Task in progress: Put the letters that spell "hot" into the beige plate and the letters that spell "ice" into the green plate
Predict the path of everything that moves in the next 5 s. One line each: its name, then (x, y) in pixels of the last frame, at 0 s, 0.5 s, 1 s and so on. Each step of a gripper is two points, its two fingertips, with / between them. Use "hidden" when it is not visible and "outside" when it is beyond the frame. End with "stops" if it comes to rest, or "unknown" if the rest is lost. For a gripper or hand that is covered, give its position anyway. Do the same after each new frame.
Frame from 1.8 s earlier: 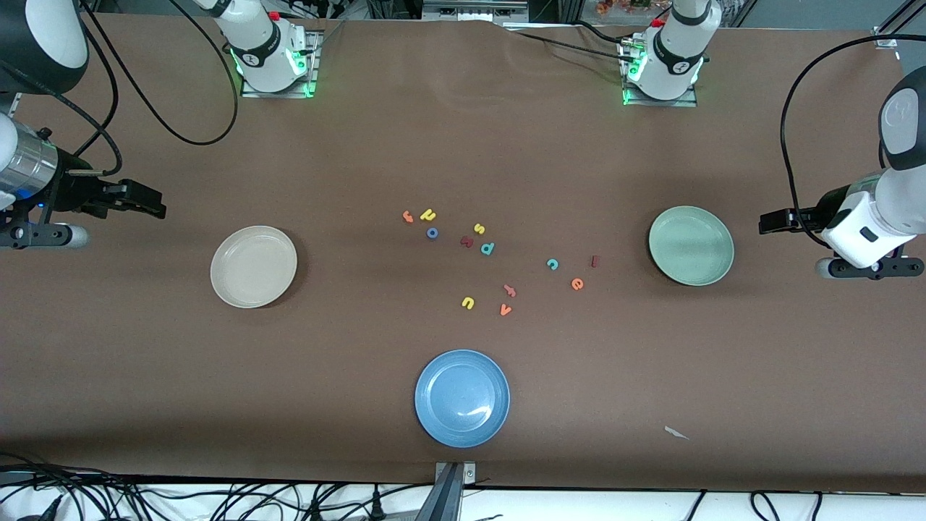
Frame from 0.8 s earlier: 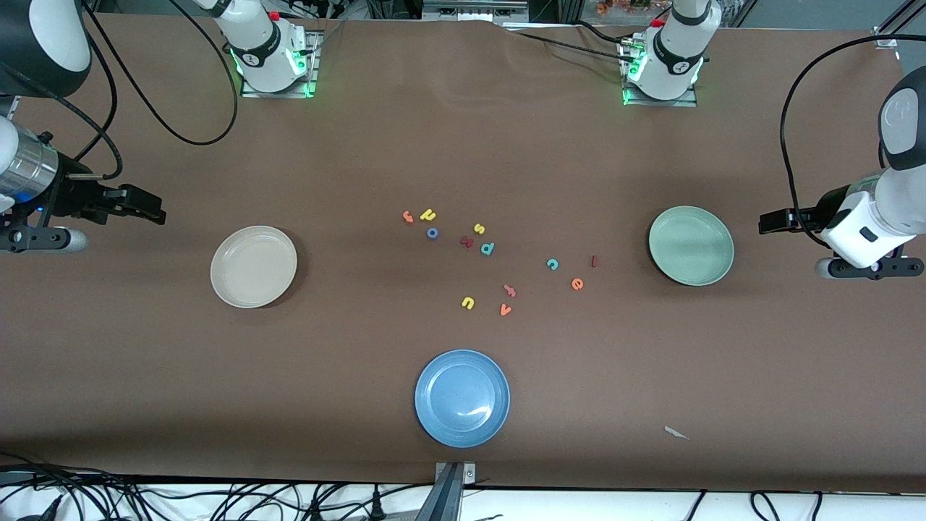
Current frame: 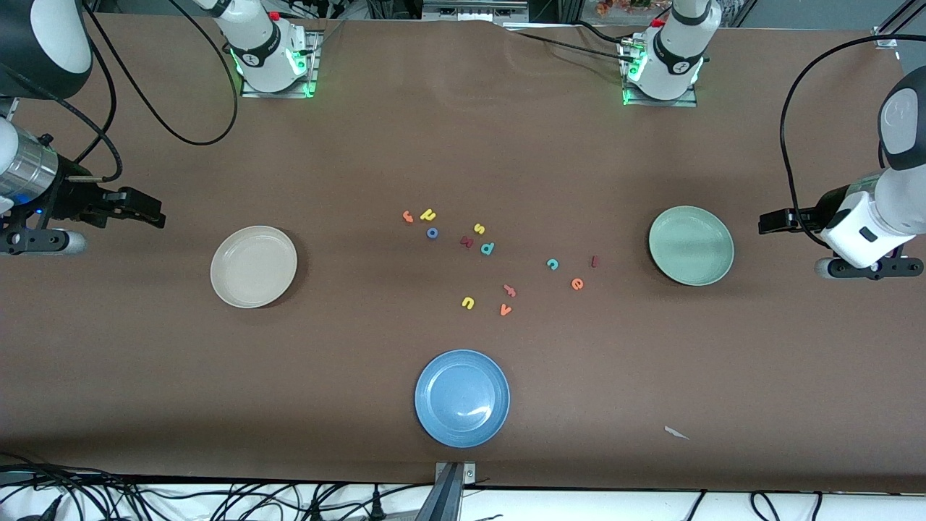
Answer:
robot's left gripper: (761, 228)/(812, 227) (759, 228)/(809, 228) (757, 230)/(807, 230) (755, 231)/(806, 230) (754, 231)/(805, 231) (752, 231)/(803, 231) (750, 231)/(801, 231) (719, 232)/(768, 232) (651, 255)/(695, 247) (604, 270)/(643, 263) (598, 269)/(634, 263)

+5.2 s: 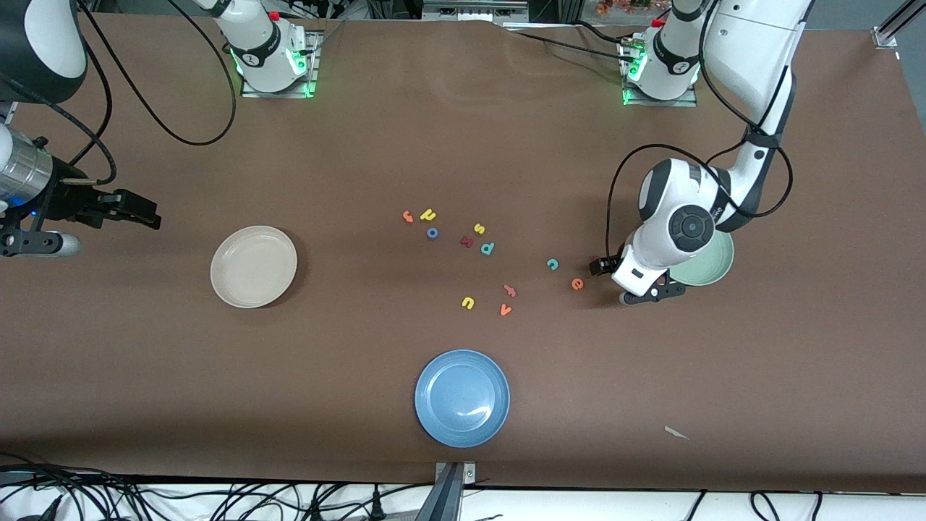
robot's left gripper: (597, 271)/(631, 264) (581, 270)/(614, 264) (582, 270)/(608, 265) (581, 270)/(604, 265) (580, 268)/(602, 263) (591, 265)/(595, 265) (599, 261)/(604, 260) (664, 249)/(669, 248) (691, 247)/(695, 247) (678, 247)/(703, 247) (644, 262)/(683, 257)
robot's right gripper: (104, 223)/(157, 224) (93, 219)/(145, 222) (97, 211)/(148, 214) (148, 215)/(200, 212) (238, 243)/(285, 243) (302, 236)/(345, 238) (339, 220)/(380, 223) (358, 233)/(397, 231) (375, 231)/(413, 228) (384, 220)/(419, 215) (386, 217)/(418, 212)

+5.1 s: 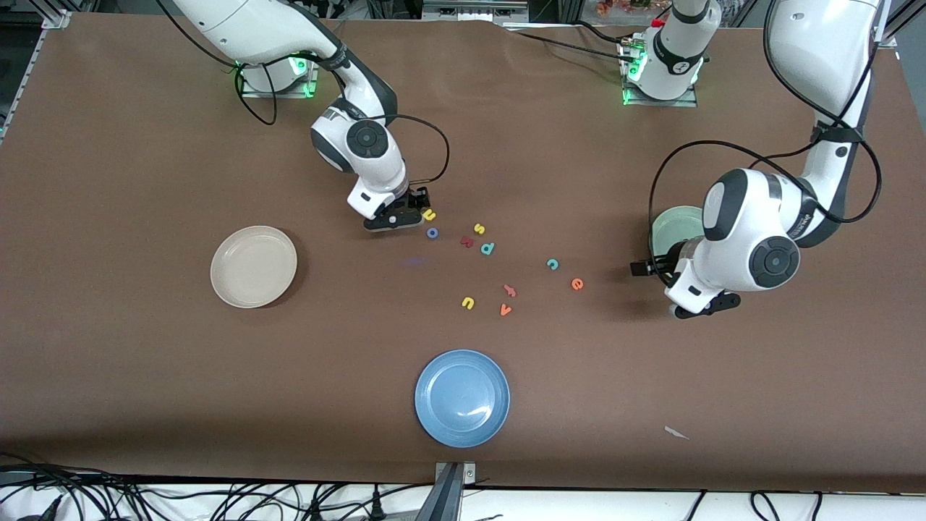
orange letter e: (576, 284) (576, 284) hidden hidden hidden hidden hidden hidden hidden (666, 243) hidden
robot's left gripper: (634, 266)/(673, 257) (583, 287)/(614, 266) (567, 297)/(593, 275) (561, 294)/(586, 274) (568, 293)/(581, 283) (571, 292)/(580, 285) (605, 283)/(615, 277) (661, 247)/(673, 245) (669, 243)/(681, 242) (658, 250)/(690, 246) (603, 260)/(638, 245)
robot's right gripper: (388, 215)/(418, 211) (393, 216)/(414, 213) (396, 216)/(411, 215) (400, 217)/(408, 216) (384, 225)/(392, 224) (323, 230)/(331, 229) (252, 240)/(261, 238) (239, 246)/(266, 241) (279, 237)/(307, 235) (356, 213)/(387, 216) (390, 206)/(421, 216)

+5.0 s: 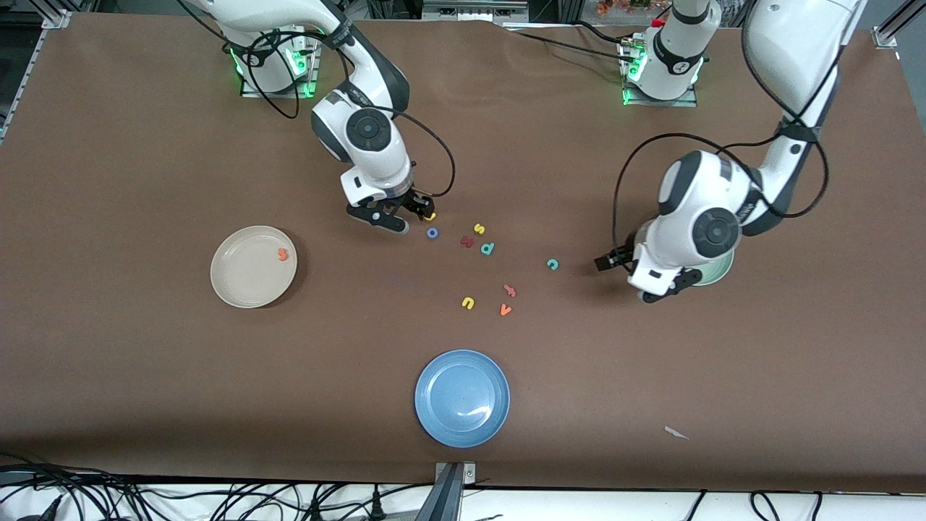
teal letter c: (553, 263) (553, 263) hidden hidden hidden hidden hidden hidden hidden (699, 234) (699, 234)
robot's left gripper: (599, 261)/(634, 245) (557, 271)/(584, 247) (545, 276)/(570, 252) (544, 274)/(564, 254) (544, 274)/(559, 258) (549, 271)/(555, 264) (573, 276)/(578, 270) (630, 258)/(638, 254) (704, 239)/(713, 237) (712, 236)/(721, 235) (709, 236)/(744, 234)
robot's right gripper: (391, 206)/(422, 217) (404, 206)/(432, 219) (409, 206)/(437, 219) (410, 207)/(436, 219) (419, 210)/(437, 218) (425, 213)/(434, 217) (389, 229)/(398, 232) (300, 228)/(310, 230) (235, 236)/(246, 236) (234, 238)/(257, 238) (255, 230)/(289, 231)

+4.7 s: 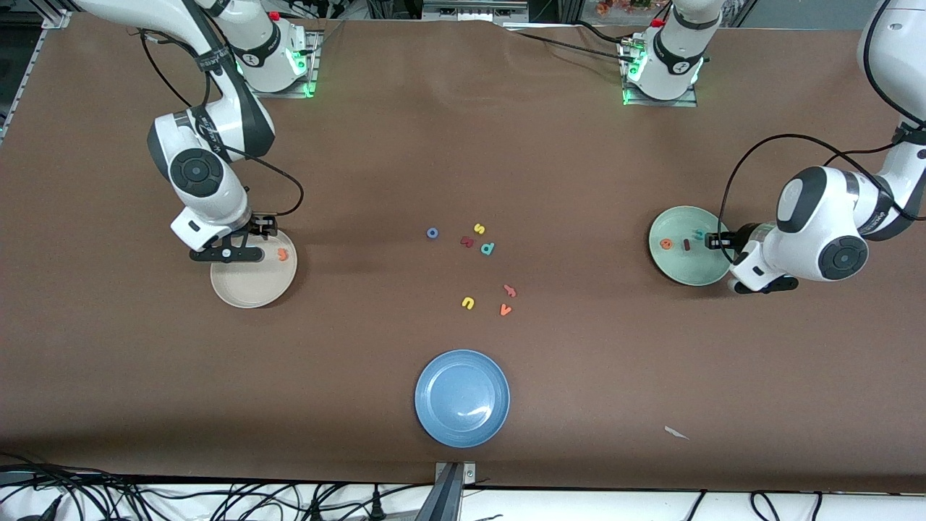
robot's left gripper: (709, 236)/(728, 235) (726, 232)/(771, 230) (762, 224)/(815, 220) (769, 224)/(822, 219) (768, 224)/(821, 219) (767, 229)/(821, 225) (750, 240)/(804, 236) (769, 246)/(822, 240) stops
robot's right gripper: (229, 236)/(264, 237) (289, 223)/(322, 225) (349, 216)/(383, 221) (372, 217)/(410, 224) (377, 218)/(414, 225) (395, 217)/(431, 223) (408, 223)/(443, 230) (415, 224)/(449, 231) (416, 227)/(445, 232) stops

